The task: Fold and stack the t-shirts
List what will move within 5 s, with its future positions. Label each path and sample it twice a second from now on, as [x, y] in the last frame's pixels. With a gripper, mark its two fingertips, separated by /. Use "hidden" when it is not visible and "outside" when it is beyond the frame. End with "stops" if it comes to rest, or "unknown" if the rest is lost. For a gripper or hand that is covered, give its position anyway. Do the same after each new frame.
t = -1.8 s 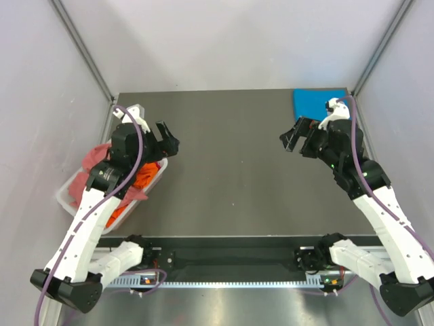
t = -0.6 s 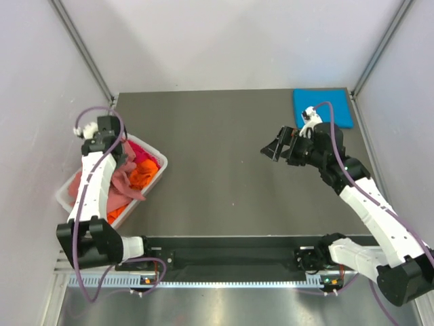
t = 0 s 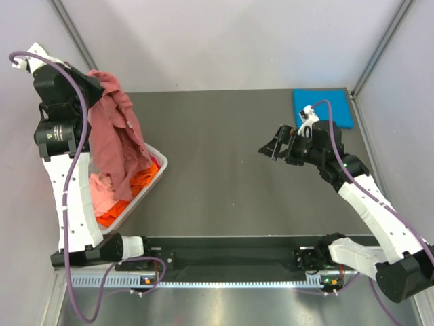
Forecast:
salmon-red t-shirt: [117, 136] [161, 112] [215, 136] [227, 160] [216, 147] [211, 142] [220, 140] [230, 142] [226, 149] [223, 153] [223, 153]
robot's left gripper: [96, 79]/[96, 79] [166, 18]/[166, 18] [209, 62]/[209, 62] [198, 126]/[198, 126] [173, 104]/[173, 104] [177, 99]/[177, 99] [182, 111]/[182, 111] [174, 97]/[174, 97] [193, 108]/[193, 108] [210, 97]/[215, 93] [211, 139]/[219, 137]
robot's right gripper: [260, 150]/[278, 154] [263, 143]/[282, 148] [270, 142]/[289, 147] [273, 168]/[292, 173] [274, 163]/[288, 166] [261, 166]/[273, 166] [268, 160]/[268, 160] [304, 162]/[304, 162] [286, 173]/[287, 173] [288, 163]/[294, 165] [263, 170]/[273, 168]

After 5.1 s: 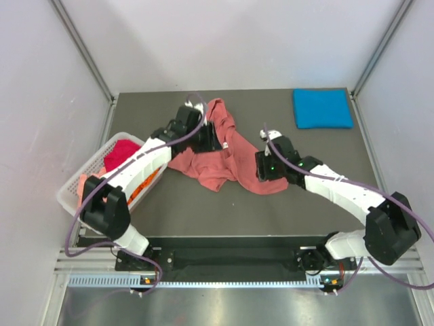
salmon-red t-shirt: [223, 153] [223, 153] [223, 153] [241, 150] [245, 160] [245, 168] [243, 168] [243, 168] [243, 169] [243, 170] [264, 157]
robot's left gripper: [212, 149]/[221, 148] [208, 188]/[218, 186] [215, 191]/[217, 190] [208, 157]/[208, 157] [197, 159]/[197, 159] [192, 175]/[192, 175] [196, 184]/[196, 184] [197, 185]/[197, 185] [197, 185]/[197, 185] [198, 187]/[198, 187] [221, 135]/[221, 135]
robot's right gripper: [258, 174]/[268, 171] [241, 185]/[250, 181] [239, 183]/[245, 181] [271, 144]/[271, 144] [316, 169]/[316, 169] [328, 166]/[333, 169] [279, 160]/[289, 163] [267, 164]/[277, 165] [280, 174]/[281, 174] [318, 189]/[318, 189] [365, 118]/[365, 118]

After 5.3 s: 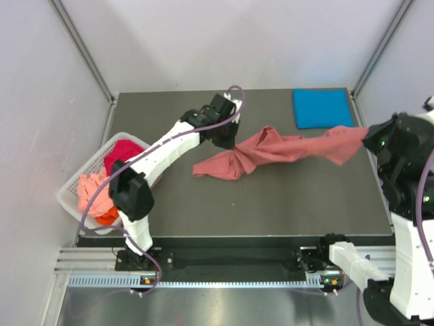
salmon-red t-shirt: [277, 150] [276, 156] [275, 162] [275, 167] [275, 167] [275, 167] [275, 167] [278, 158] [290, 136] [301, 179] [269, 173]
robot's left gripper: [234, 148]/[234, 148] [219, 171]/[219, 171] [245, 152]/[249, 154] [222, 163]/[228, 166] [226, 180]/[232, 182] [231, 179]/[237, 181] [235, 181]/[239, 182] [230, 175]/[230, 175] [189, 108]/[189, 108] [161, 124]/[161, 124] [188, 111]/[188, 111]
robot's right gripper: [374, 126]/[374, 126] [351, 157]/[351, 157] [344, 156]/[344, 156] [338, 152]/[338, 152] [338, 152]/[338, 152] [337, 151]/[337, 151] [336, 153]/[336, 153] [344, 145]/[344, 145] [415, 106]/[415, 106] outside [363, 76]/[363, 76]

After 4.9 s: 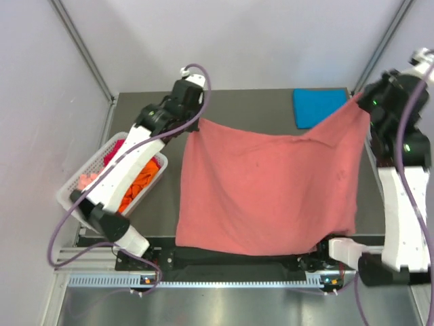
salmon-red t-shirt: [271, 185] [264, 159] [258, 144] [255, 144] [255, 149] [256, 154] stops
robot's left gripper: [189, 121]/[189, 121] [160, 37]/[160, 37] [176, 117]/[176, 117] [179, 175]/[179, 175] [181, 185]/[181, 185] [179, 196]/[179, 196] [179, 200]/[179, 200] [177, 190]/[177, 190] [173, 191]/[173, 191] [175, 199]/[175, 199] [176, 200]/[176, 200]
robot's right gripper: [371, 87]/[371, 87] outside [382, 80]/[382, 80] [357, 166]/[357, 166] [373, 185]/[373, 185] [357, 194]/[357, 194] [348, 185]/[348, 185] [352, 176]/[352, 176] [351, 197]/[351, 197] [346, 197]/[346, 197] [337, 166]/[337, 166]

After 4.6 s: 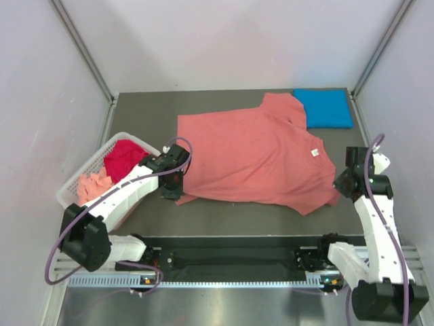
salmon-red t-shirt: [256, 156] [255, 153] [254, 150] [253, 147] stops
robot's left gripper: [176, 199]/[176, 199] [178, 198]/[178, 198] [180, 186]/[180, 186] [177, 182]/[177, 182] [174, 176]/[174, 176] [177, 171]/[177, 171] [174, 169]/[174, 169] [174, 164]/[178, 165] [187, 178]/[192, 179] [180, 191]/[185, 191] [178, 192]/[178, 192]
robot's right gripper: [343, 188]/[343, 188] [334, 157]/[334, 157] [327, 144]/[327, 144] [318, 132]/[318, 132] [320, 122]/[320, 122] [317, 119]/[317, 119] [317, 120]/[317, 120] [311, 115]/[318, 116] [332, 160]/[339, 165] [325, 168]/[331, 173] [331, 174]/[331, 174]

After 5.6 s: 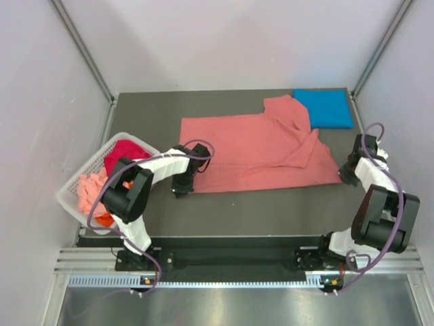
salmon-red t-shirt: [260, 150] [267, 160] [269, 164] stops
robot's left gripper: [177, 196]/[177, 196] [180, 207]/[184, 208] [190, 175]/[197, 176] [192, 175]/[196, 176] [191, 173]/[191, 173] [187, 173]/[189, 174] [183, 166]/[187, 166] [185, 171]/[189, 171] [186, 173]/[190, 173] [186, 175]/[190, 176] [193, 177]/[197, 178]
robot's right gripper: [346, 181]/[346, 181] [355, 199]/[355, 199] [358, 202]/[360, 205] [361, 183]/[364, 188] [332, 166]/[338, 171] [324, 173]/[331, 178] [319, 174]/[324, 178] [315, 171]/[318, 173] [306, 159]/[307, 160] [292, 150]/[295, 154] [298, 138]/[303, 143]

